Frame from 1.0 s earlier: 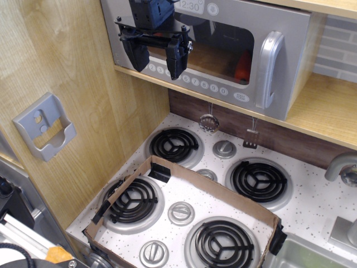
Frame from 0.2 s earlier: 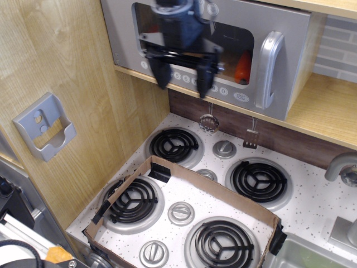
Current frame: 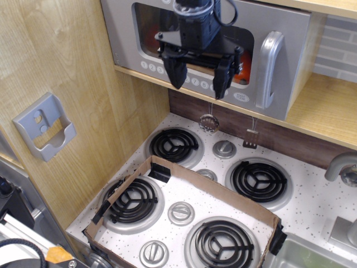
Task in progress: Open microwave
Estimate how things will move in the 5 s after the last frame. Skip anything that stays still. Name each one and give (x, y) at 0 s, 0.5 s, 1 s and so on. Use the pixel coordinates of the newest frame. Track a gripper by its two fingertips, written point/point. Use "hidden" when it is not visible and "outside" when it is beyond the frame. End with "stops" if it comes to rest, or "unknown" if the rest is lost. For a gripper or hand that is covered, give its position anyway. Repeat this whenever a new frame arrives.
gray microwave door: (204, 48) (204, 48) (204, 48) (204, 48) (202, 50) (194, 60) (184, 70) (184, 71) (188, 69) (178, 74) (140, 94)
black robot gripper: (178, 88)/(219, 99) (204, 83)/(246, 94) (228, 80)/(271, 90) (248, 72)/(284, 81) (247, 82)/(269, 87) (226, 104)/(256, 109) (206, 150)/(266, 154) (276, 160)/(337, 166) (299, 118)/(354, 131) (246, 124)/(294, 138) (191, 142)/(240, 155)

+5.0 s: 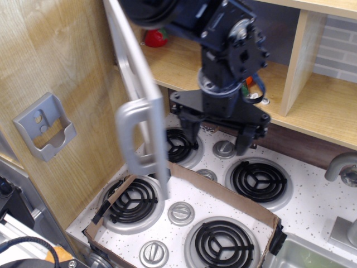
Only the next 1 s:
gray microwave door: (140, 94) (110, 99) (91, 103)
black robot gripper: (191, 142)/(240, 155) (148, 127)/(194, 138) (127, 119)/(171, 130)

